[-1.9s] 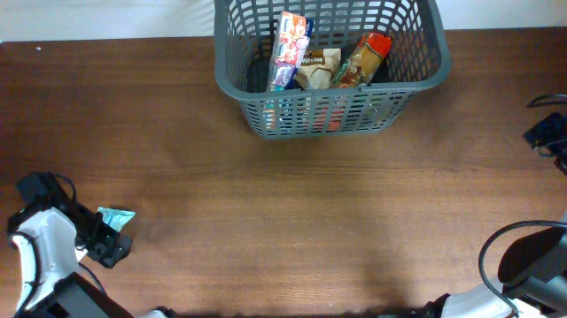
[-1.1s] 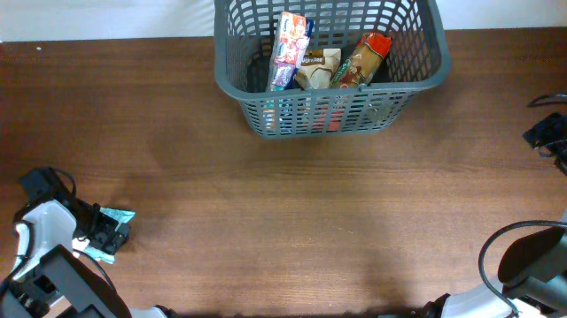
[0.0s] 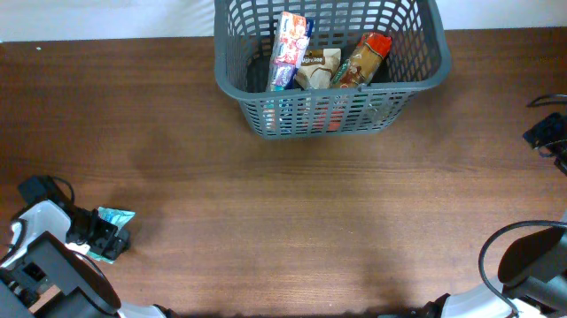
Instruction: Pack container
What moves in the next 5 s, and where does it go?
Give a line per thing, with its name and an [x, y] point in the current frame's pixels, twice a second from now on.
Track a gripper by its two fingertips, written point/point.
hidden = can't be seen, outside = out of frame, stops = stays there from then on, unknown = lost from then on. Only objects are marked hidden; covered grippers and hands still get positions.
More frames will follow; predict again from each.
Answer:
teal snack packet: [108, 234] [104, 220] [61, 86] hidden hidden hidden [307, 75] [317, 95] stops
robot's left gripper: [127, 246]/[93, 230] [111, 228]/[109, 227] [63, 115]/[62, 113] outside outside [278, 21]/[288, 6] [276, 1]/outside outside [91, 53]/[156, 39] [106, 137]/[170, 128] [115, 232]/[176, 224]

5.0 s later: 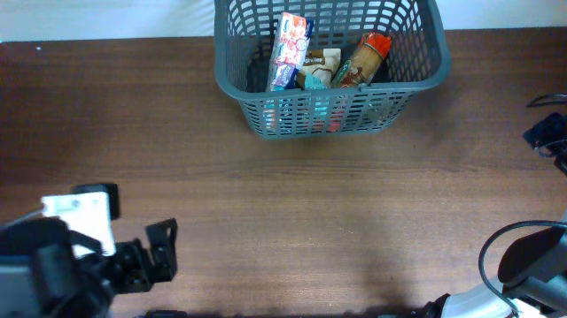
robot's left gripper: [111, 230]/[173, 223] [142, 257]/[192, 238] [139, 208]/[192, 201] [168, 205]/[215, 215] [163, 212]/[211, 221] [177, 210]/[221, 225] [173, 202]/[217, 219] [160, 205]/[207, 214] stops

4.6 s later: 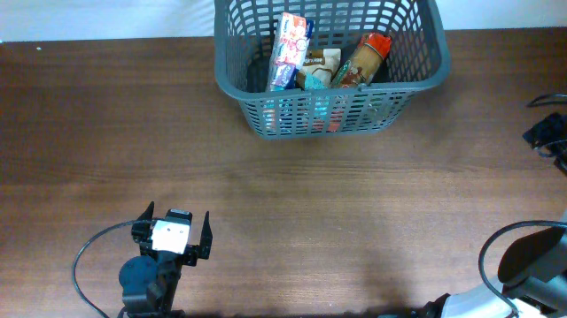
robot's right gripper: [540, 151]/outside [540, 151]/outside [540, 151]/outside outside outside [516, 151]/[549, 185] [455, 162]/[508, 176] [431, 178]/[482, 186] [419, 187]/[467, 191] [416, 189]/[466, 190] [414, 189]/[464, 189]

